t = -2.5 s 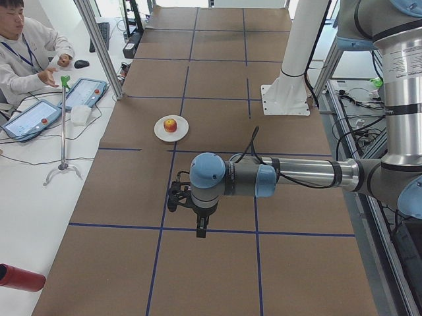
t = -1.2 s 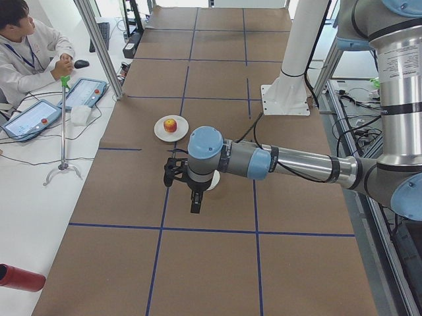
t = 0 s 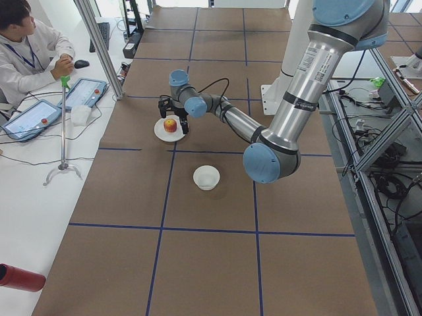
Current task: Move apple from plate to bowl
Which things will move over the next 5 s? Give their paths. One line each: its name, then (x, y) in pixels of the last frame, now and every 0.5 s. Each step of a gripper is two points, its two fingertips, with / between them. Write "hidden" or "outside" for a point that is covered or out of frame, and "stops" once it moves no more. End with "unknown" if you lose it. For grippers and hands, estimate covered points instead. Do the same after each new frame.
red-yellow apple: (170, 125) (170, 125) (170, 125) (170, 125) (170, 124) (174, 127) (188, 139) (196, 152) (200, 165) (203, 176) (205, 176)
black robot gripper: (185, 133)/(186, 126) (178, 129)/(179, 122) (173, 129)/(174, 122) (171, 129)/(171, 122) (170, 129)/(171, 122) (175, 134)/(175, 126) (189, 146)/(190, 138) (197, 159)/(197, 151) (201, 173)/(202, 164) (204, 184)/(205, 174) (205, 184)/(206, 174)

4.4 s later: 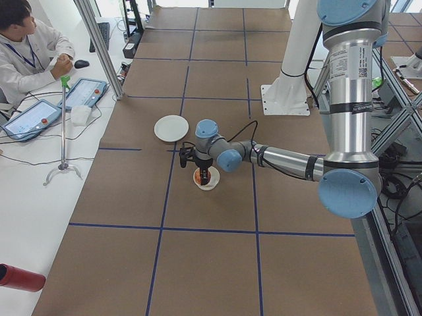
black robot gripper: (204, 184)/(205, 174) (205, 184)/(205, 174) (205, 184)/(206, 174) (206, 184)/(206, 174) (201, 187)/(202, 177) (196, 190)/(198, 181) (195, 200)/(197, 191) (198, 218)/(200, 208) (202, 235)/(204, 225) (204, 241)/(206, 230) (206, 242)/(207, 232)

